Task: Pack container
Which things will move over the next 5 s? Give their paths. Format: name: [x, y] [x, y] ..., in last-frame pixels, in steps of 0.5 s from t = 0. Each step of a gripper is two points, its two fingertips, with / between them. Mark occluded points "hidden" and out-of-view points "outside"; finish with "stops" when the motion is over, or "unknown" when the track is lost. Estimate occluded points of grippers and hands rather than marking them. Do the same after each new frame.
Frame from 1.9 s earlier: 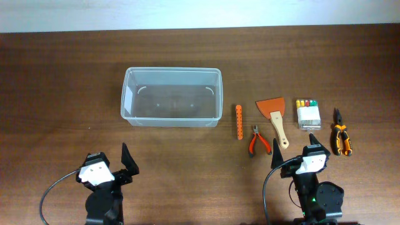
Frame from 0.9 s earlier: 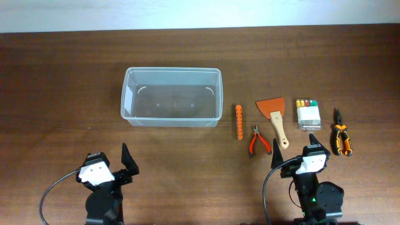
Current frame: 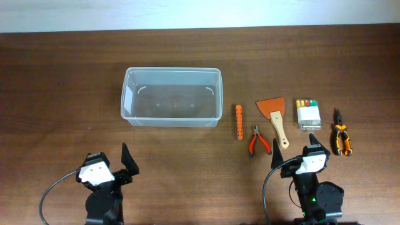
robot's right gripper: [276, 140]/[309, 135] [284, 110]/[320, 104] [281, 22]/[318, 15] [291, 48]/[328, 43] [303, 86]/[343, 80] [284, 123]/[313, 120] [277, 128]/[300, 125] [273, 130]/[295, 126] [271, 136]/[291, 133] [275, 134]/[286, 132] [280, 130]/[282, 130]

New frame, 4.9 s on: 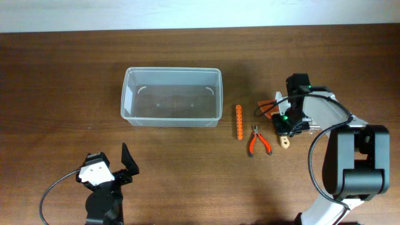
orange scraper with wooden handle: [275, 119] [279, 82] [215, 76] [171, 80] [164, 95] [168, 105] [173, 114] stops
robot's right gripper: [279, 134]/[283, 133] [284, 96]/[286, 96] [231, 65]/[233, 63] [181, 90]/[181, 88] [177, 97]/[177, 94] [185, 115]/[185, 113] [183, 122]/[188, 104] [268, 58]/[298, 47] [336, 82]/[366, 89] [304, 102]/[330, 102] [296, 109]/[323, 106]

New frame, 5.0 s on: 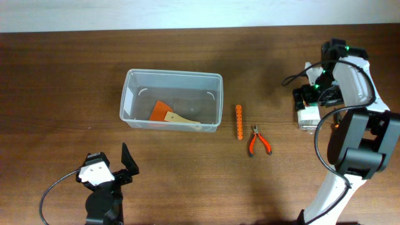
clear pack of coloured screwdrivers: [309, 115] [309, 115] [310, 115] [313, 113] [296, 84] [233, 69] [180, 104] [183, 112] [188, 112] [192, 112] [192, 112]
robot's right gripper: [296, 109]/[323, 106] [293, 121]/[318, 117] [299, 124]/[326, 122] [303, 124]/[319, 123] [301, 91]/[317, 88] [220, 75]/[235, 62] [182, 116]/[190, 99] [183, 122]/[190, 106] [190, 109]/[204, 88] [251, 51]/[288, 36] [270, 99]/[302, 92]

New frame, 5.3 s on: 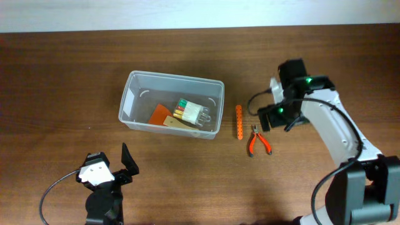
small red-handled cutters: [260, 141] [260, 141] [260, 141] [261, 141] [261, 126] [260, 93] [202, 102] [183, 110] [174, 116] [166, 121] [166, 121]
robot's right gripper: [263, 127]/[291, 121] [263, 142]/[285, 137] [261, 146]/[281, 141] [265, 146]/[275, 143] [267, 146]/[267, 145] [267, 104]/[268, 104] [207, 98]/[208, 97] [189, 100]/[189, 99] [184, 110]/[189, 97] [217, 87]/[235, 76] [232, 101]/[250, 96]

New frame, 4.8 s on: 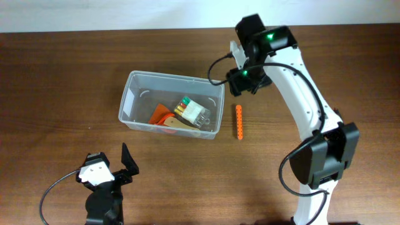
orange socket rail: [239, 122] [239, 122] [239, 122] [239, 122] [239, 123] [239, 124] [240, 124] [240, 116] [242, 97] [243, 78] [223, 87]
robot's right gripper: [232, 92]/[250, 86] [233, 113]/[250, 109] [235, 122]/[251, 119] [240, 121]/[254, 120] [237, 124]/[251, 124] [235, 123]/[250, 123] [235, 123]/[249, 123] [239, 125]/[244, 125] [252, 123]/[254, 123] [251, 87]/[253, 86] [191, 92]/[192, 89]

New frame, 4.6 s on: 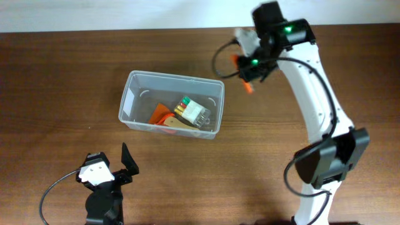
orange socket rail: [243, 74] [218, 90] [192, 106] [178, 116] stops
robot's right gripper: [242, 76]/[244, 75] [185, 96]/[185, 93] [176, 108]/[176, 105] [175, 121]/[182, 100] [250, 85]/[273, 70] [314, 88]/[344, 86] [310, 123]/[336, 126] [316, 125]/[340, 126] [317, 133]/[341, 134] [315, 141]/[339, 143] [330, 144]/[339, 145]

